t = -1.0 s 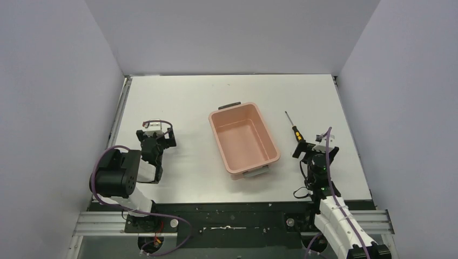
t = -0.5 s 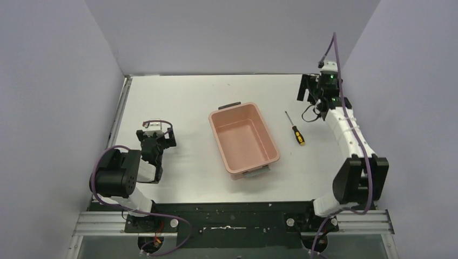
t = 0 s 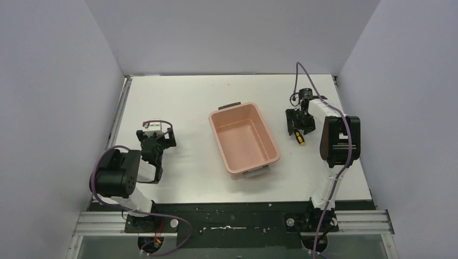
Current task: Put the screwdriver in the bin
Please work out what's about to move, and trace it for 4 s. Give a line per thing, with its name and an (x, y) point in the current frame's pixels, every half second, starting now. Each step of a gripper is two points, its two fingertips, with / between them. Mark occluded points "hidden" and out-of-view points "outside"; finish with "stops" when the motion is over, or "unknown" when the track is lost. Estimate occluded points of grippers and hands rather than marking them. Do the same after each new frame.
black and yellow screwdriver: (295, 129) (284, 120) (271, 109) (236, 131) (243, 151) stops
right gripper: (290, 134)/(310, 132) (282, 122)/(288, 121) (269, 111)/(274, 110) (234, 133)/(240, 131) (242, 154)/(247, 153) (237, 155)/(257, 150) (231, 130)/(262, 123) (275, 121)/(313, 111) (293, 133)/(326, 132)

